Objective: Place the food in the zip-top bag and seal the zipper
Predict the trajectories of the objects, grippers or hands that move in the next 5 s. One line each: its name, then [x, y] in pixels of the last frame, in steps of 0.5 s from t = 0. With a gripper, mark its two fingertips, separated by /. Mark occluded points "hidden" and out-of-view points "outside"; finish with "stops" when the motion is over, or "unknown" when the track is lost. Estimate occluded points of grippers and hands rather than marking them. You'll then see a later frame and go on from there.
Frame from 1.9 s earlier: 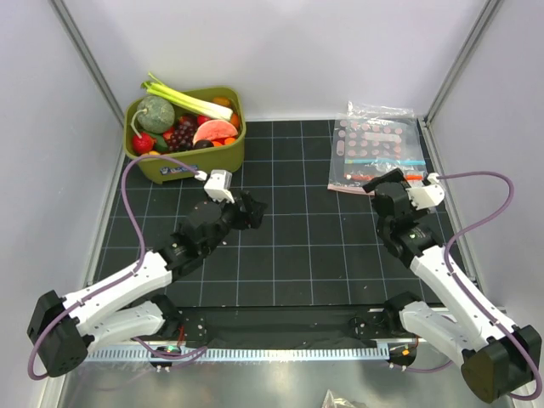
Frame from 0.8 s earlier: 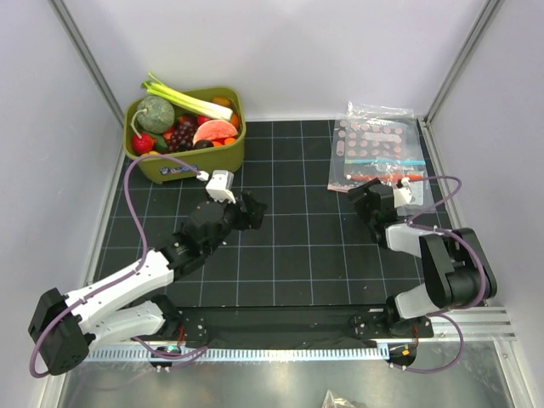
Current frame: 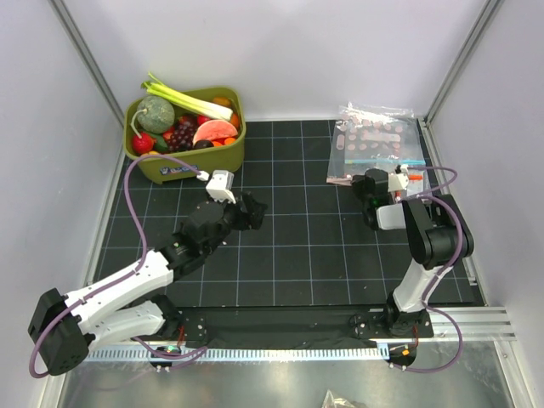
pink-dotted zip-top bag: [370, 150] [347, 167] [308, 183] [292, 192] [286, 196] [274, 190] [279, 197] [279, 199] [276, 198] [325, 174] [327, 174]
robot's left gripper: [243, 202]/[265, 204] [248, 206]/[275, 213] [255, 207]/[281, 219] [264, 209]/[286, 221] [281, 215]/[281, 215] [274, 212]/[274, 212] [280, 216]/[280, 216] [275, 212]/[275, 212] [272, 210]/[273, 211] [262, 207]/[284, 214] [257, 207]/[282, 214]
robot's right gripper: [356, 177]/[356, 177] [339, 169]/[339, 169] [301, 198]/[301, 198] [289, 207]/[289, 207] [282, 208]/[286, 209] [286, 206]/[298, 208] [292, 204]/[302, 206] [301, 200]/[310, 201] [296, 209]/[297, 209] [339, 181]/[339, 181] [306, 195]/[306, 195]

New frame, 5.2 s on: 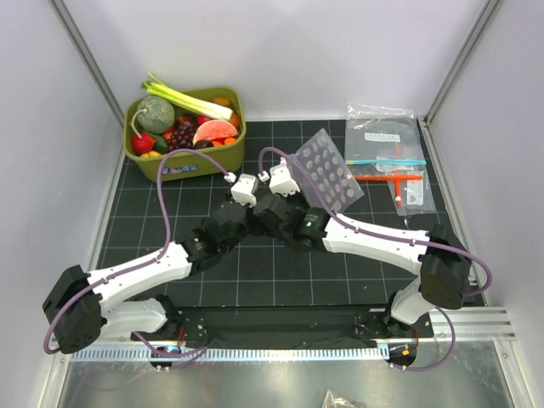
pink-dotted zip-top bag: [320, 178] [307, 198] [306, 202] [306, 203] [305, 204] [302, 206] [301, 207] [315, 200] [323, 196] stops
robot's left gripper: [257, 208]/[282, 214] [253, 208]/[277, 209] [258, 209]/[276, 210] [257, 210]/[277, 211] [266, 211]/[266, 211] [267, 211]/[267, 211] [268, 211]/[268, 211] [274, 213]/[274, 213] [278, 212]/[278, 212] [269, 211]/[280, 212] [248, 197]/[272, 199]
robot's right gripper: [301, 197]/[302, 197] [281, 211]/[282, 210] [281, 212]/[281, 212] [280, 211]/[280, 211] [284, 209]/[284, 209] [278, 214]/[287, 211] [280, 214]/[281, 214] [313, 195]/[313, 195] stops

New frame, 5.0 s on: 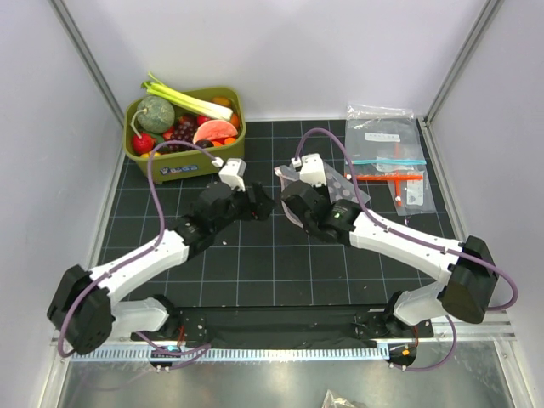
pink-dotted zip-top bag: [320, 196] [318, 195] [315, 195] [314, 198] [312, 198] [314, 195] [314, 195] [307, 199] [293, 206] [287, 210] [285, 212]
celery stalk: [189, 100] [189, 100] [189, 100] [189, 100] [185, 105] [193, 92] [237, 103] [235, 158] [243, 182] [239, 183] [231, 180]
watermelon slice: [215, 132] [215, 132] [215, 132] [215, 132] [203, 135] [195, 140] stops
robot's left gripper: [252, 198]/[274, 201] [193, 160]/[216, 143] [179, 117]/[199, 95] [184, 113]/[200, 95] [187, 110]/[191, 105] [200, 92]/[203, 87] [245, 98]/[248, 93] [244, 155]/[248, 154] [249, 181]/[255, 182] [243, 176]/[250, 177] [237, 172]/[244, 172]
robot's right gripper: [316, 196]/[316, 196] [316, 193]/[316, 193] [312, 195]/[312, 195] [308, 197]/[308, 197] [306, 198]/[307, 198] [311, 196]/[311, 196] [311, 196]/[312, 196] [299, 202]/[299, 202] [279, 209]/[279, 209] [276, 211]/[276, 211] [274, 212]/[274, 212]

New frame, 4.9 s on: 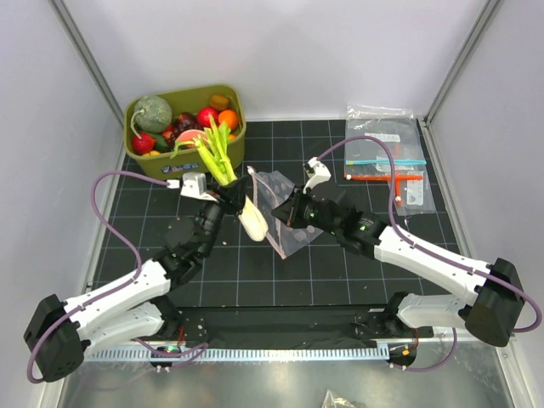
pink-dotted zip-top bag: [285, 212] [287, 211] [285, 215] [289, 218] [294, 222] [289, 218] [271, 197] [271, 199] [288, 193] [335, 169] [319, 213]
celery stalk: [230, 181] [233, 178] [225, 177] [226, 176] [239, 181] [250, 186] [241, 184] [271, 220] [287, 207] [337, 183] [319, 226]
robot's left gripper: [238, 174]/[245, 174] [240, 170]/[248, 169] [230, 169]/[238, 166] [233, 170]/[240, 167] [241, 172]/[248, 170] [255, 176]/[263, 176] [239, 163]/[266, 167] [240, 168]/[272, 172] [237, 167]/[269, 170] [243, 171]/[272, 172] [254, 180]/[279, 180]
robot's right gripper: [274, 212]/[274, 212] [275, 211]/[275, 211] [273, 216]/[273, 216] [278, 215]/[278, 215] [277, 214]/[277, 214] [272, 207]/[272, 207] [269, 183]/[269, 183] [282, 183]/[282, 183] [300, 174]/[301, 174] [333, 155]/[334, 155] [317, 186]/[317, 186]

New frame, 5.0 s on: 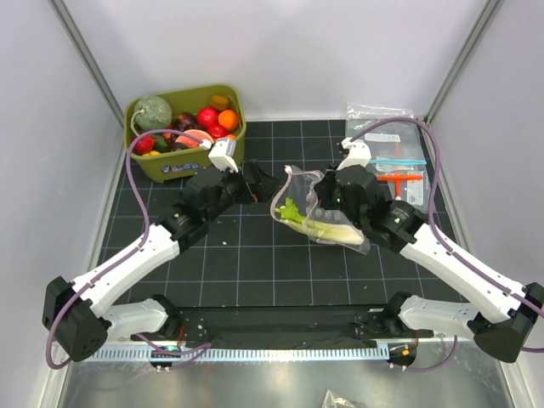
pink-dotted zip-top bag: [320, 212] [316, 214] [309, 211] [295, 211] [293, 209] [291, 208] [277, 219] [272, 213] [291, 222] [299, 224] [284, 235]
celery stalk: [319, 226] [316, 227] [310, 226] [295, 223] [292, 223] [290, 223] [277, 223] [271, 217] [291, 227] [300, 227] [286, 236]
robot's left gripper: [253, 180]/[279, 179] [264, 185]/[287, 186] [271, 185]/[271, 185] [252, 184]/[252, 184] [253, 183]/[253, 183] [252, 182]/[252, 182] [247, 179]/[247, 179] [244, 168]/[244, 168] [275, 170]/[275, 170] [294, 165]/[295, 164] [256, 183]/[257, 183]
robot's right gripper: [317, 186]/[317, 186] [304, 191]/[305, 191] [290, 198]/[296, 196] [260, 240]/[275, 225] [243, 255]/[263, 230] [244, 253]/[259, 232] [269, 225]/[269, 225] [286, 218]/[286, 218] [303, 217]/[303, 217] [295, 220]/[295, 220] [260, 260]/[265, 249]

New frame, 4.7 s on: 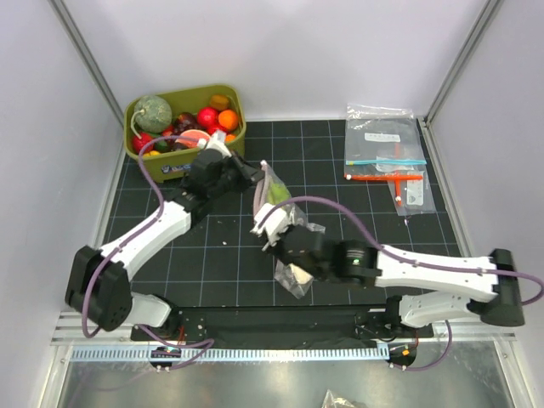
pink-dotted zip-top bag: [287, 233] [282, 237] [278, 241] [275, 247] [274, 250] [289, 246] [312, 238] [318, 220] [311, 221] stops
celery stalk: [289, 233] [284, 238] [280, 243] [279, 245] [278, 246] [288, 249] [312, 244] [320, 221] [313, 220] [310, 220] [308, 221]
robot's left gripper: [266, 174]/[267, 174] [255, 185]/[255, 185] [249, 190]/[249, 189] [247, 190]/[248, 190] [244, 191]/[245, 191] [252, 200]/[252, 200] [286, 208]/[286, 208] [276, 195]/[276, 195] [268, 195]/[268, 195] stops
robot's right gripper: [268, 235]/[268, 235] [256, 264]/[265, 246] [245, 246]/[262, 226] [230, 223]/[255, 205] [246, 216]/[256, 211] [280, 205]/[280, 205] [311, 183]/[311, 183] [292, 189]/[293, 189] [275, 212]/[295, 204] [276, 213]/[289, 207] [285, 209]/[287, 208]

